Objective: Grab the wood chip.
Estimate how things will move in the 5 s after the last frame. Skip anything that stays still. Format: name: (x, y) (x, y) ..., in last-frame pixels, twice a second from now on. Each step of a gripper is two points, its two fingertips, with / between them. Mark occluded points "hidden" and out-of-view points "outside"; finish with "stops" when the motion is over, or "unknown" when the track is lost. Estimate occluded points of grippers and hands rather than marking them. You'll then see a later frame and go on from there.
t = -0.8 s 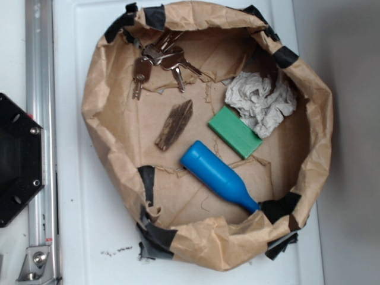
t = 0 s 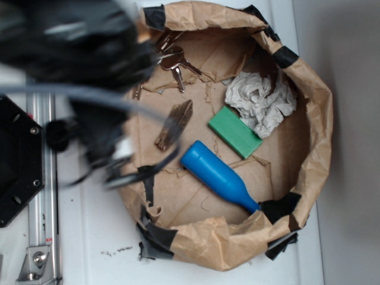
blue plastic bottle: (218, 176) (218, 176) (218, 176) (215, 181) (207, 191) (204, 195) stops
black robot gripper: (113, 145)/(74, 98) (181, 119)/(142, 76) (212, 128)/(173, 87) (208, 139)/(168, 99) (194, 127)/(154, 90) (185, 132)/(147, 97) (186, 144)/(148, 110) (193, 144)/(154, 111) (197, 142)/(159, 111) (195, 138)/(167, 116) (192, 135)/(175, 121)

